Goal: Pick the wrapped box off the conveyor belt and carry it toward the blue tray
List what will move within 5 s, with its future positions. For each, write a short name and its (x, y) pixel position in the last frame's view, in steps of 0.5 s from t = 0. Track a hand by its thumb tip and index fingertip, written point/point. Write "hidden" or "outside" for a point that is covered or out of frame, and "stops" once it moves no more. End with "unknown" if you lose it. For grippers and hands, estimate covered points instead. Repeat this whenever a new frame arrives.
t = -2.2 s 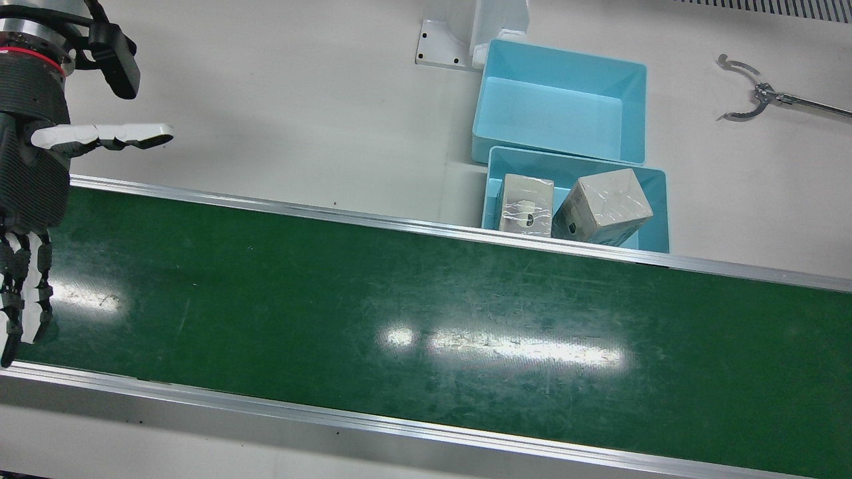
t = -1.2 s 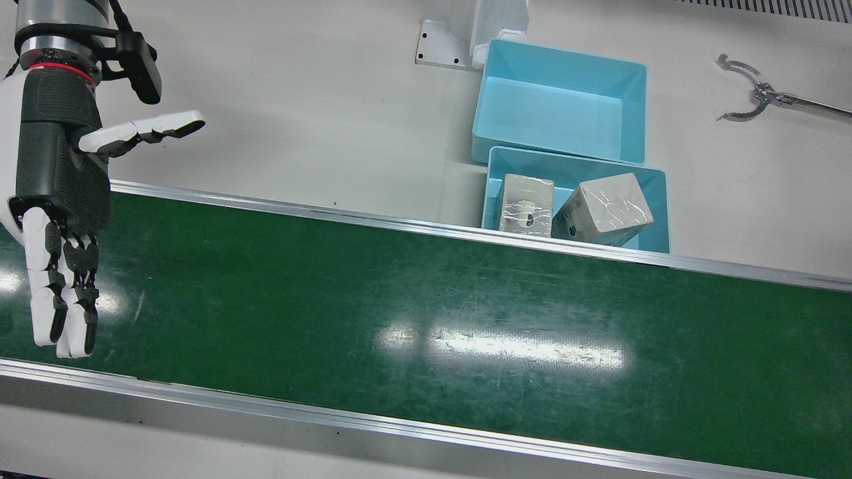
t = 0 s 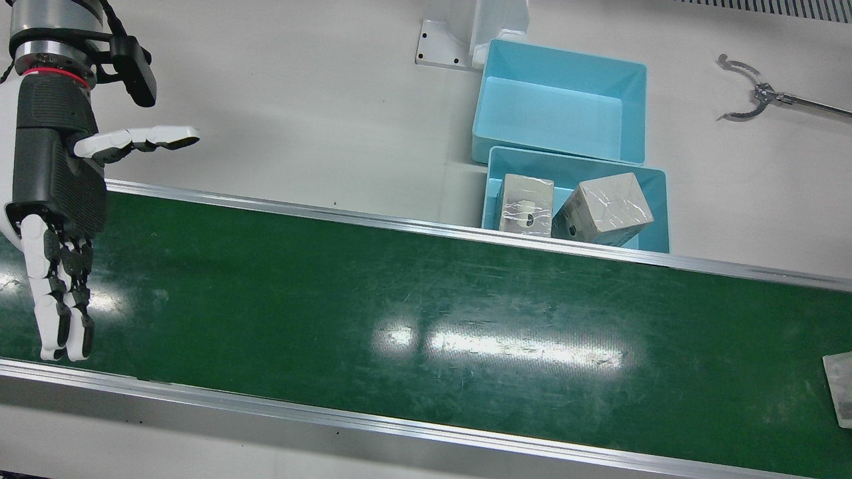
large plastic-wrapped white box: (843, 390) (832, 385) (822, 380) (811, 375) (800, 370) (786, 365) (771, 361) (752, 356) (723, 352) (695, 348) (668, 344)
five-fingered robot hand: (197, 136)/(51, 357) (199, 137)/(52, 357) (198, 136)/(51, 356) (195, 133)/(47, 355) (192, 131)/(44, 354) (194, 133)/(47, 354) (197, 136)/(53, 354) (202, 139)/(63, 354) (211, 143)/(79, 353) (218, 148)/(89, 354) (224, 153)/(100, 355)

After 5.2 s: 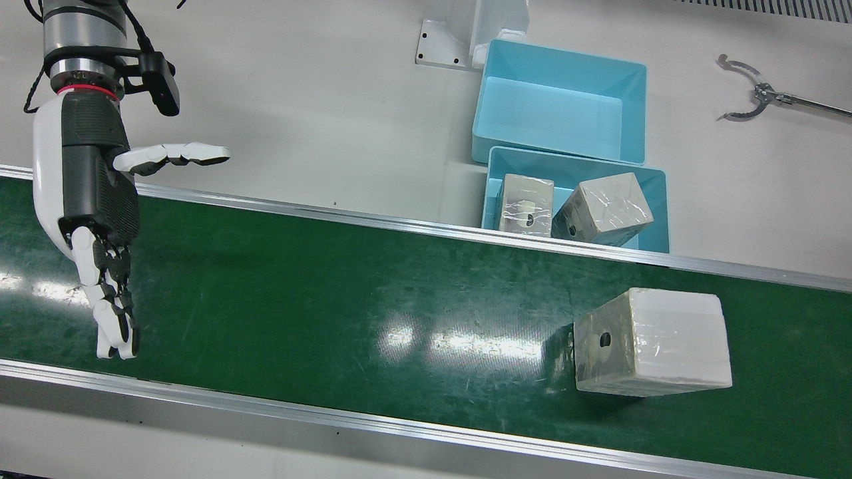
large plastic-wrapped white box: (654, 342) (623, 338) (593, 334) (565, 330) (536, 326) (507, 321) (477, 317) (448, 313) (415, 309) (382, 305) (352, 301)
five-fingered robot hand: (228, 156)/(105, 355) (231, 160)/(109, 359) (237, 165)/(118, 362) (248, 173)/(133, 364) (259, 180)/(148, 367) (269, 187)/(161, 369) (273, 194)/(167, 372) (273, 199)/(169, 374) (276, 204)/(167, 375) (279, 208)/(165, 375) (282, 214)/(170, 377)

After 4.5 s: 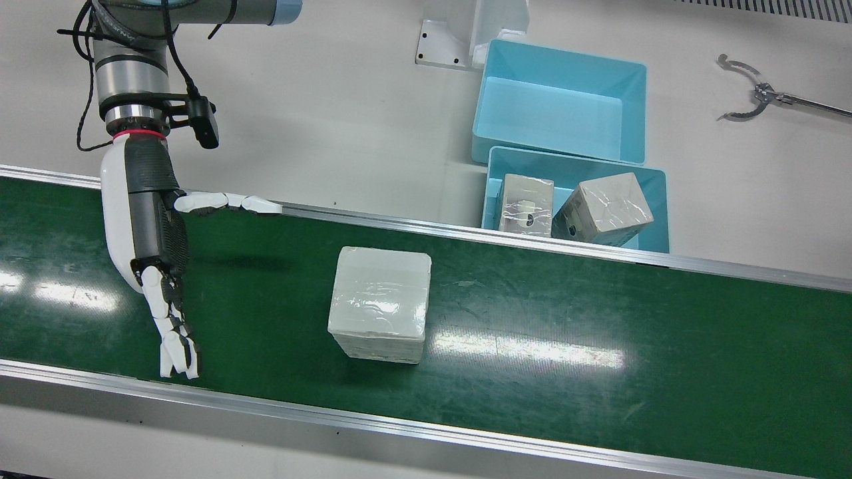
large plastic-wrapped white box: (379, 305) (350, 300) (320, 296) (291, 292) (267, 289) (246, 286) (241, 284) (243, 282) stops
five-fingered robot hand: (280, 209)/(165, 375) (282, 214)/(170, 377) (285, 219)/(175, 379) (289, 224)/(181, 381) (295, 229)/(189, 384) (300, 233)/(195, 386) stops

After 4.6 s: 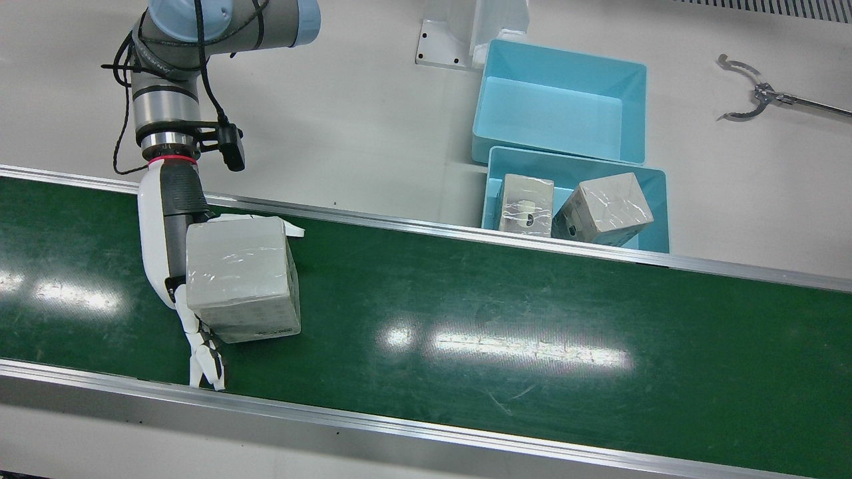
large plastic-wrapped white box: (244, 279) (246, 278) (248, 277) (252, 277) (257, 277) (263, 275) (276, 267) (288, 259) (331, 241) (437, 205) (542, 170)
five-fingered robot hand: (302, 233)/(194, 386) (305, 232)/(198, 386) (307, 232)/(201, 386) (307, 229)/(202, 385) (306, 227)/(203, 385) (307, 224)/(207, 383) (321, 217)/(230, 374) (334, 210)/(252, 365) (358, 188)/(286, 346) (403, 135)/(343, 304) (449, 82)/(399, 262)

